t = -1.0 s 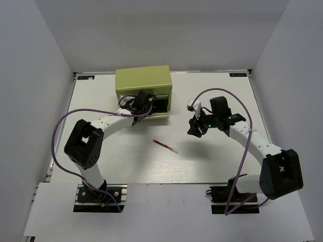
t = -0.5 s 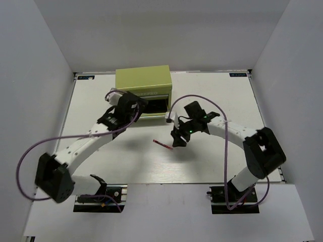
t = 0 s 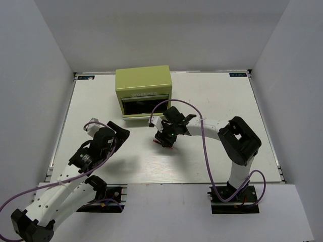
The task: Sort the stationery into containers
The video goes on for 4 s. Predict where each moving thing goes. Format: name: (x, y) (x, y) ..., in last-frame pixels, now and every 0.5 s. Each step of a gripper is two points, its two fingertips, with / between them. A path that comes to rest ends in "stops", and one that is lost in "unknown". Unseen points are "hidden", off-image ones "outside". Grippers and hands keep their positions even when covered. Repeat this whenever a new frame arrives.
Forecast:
green toolbox drawer: (146, 108) (146, 108) (146, 108) (146, 108) (146, 108) (146, 108) (145, 102) stops
robot's left gripper: (118, 143)/(128, 131) (117, 146)/(128, 134) (119, 147)/(130, 135) (119, 147)/(130, 136) (119, 149)/(129, 138) (120, 149)/(130, 138) (120, 149)/(131, 137) (120, 149)/(131, 138) (122, 143)/(135, 135)
robot's right gripper: (163, 146)/(165, 139) (164, 143)/(164, 143) (157, 119)/(157, 119) (143, 103)/(143, 102) (144, 111)/(144, 111) (148, 120)/(148, 120) (149, 110)/(149, 110) (154, 111)/(154, 111) (161, 107)/(166, 99)

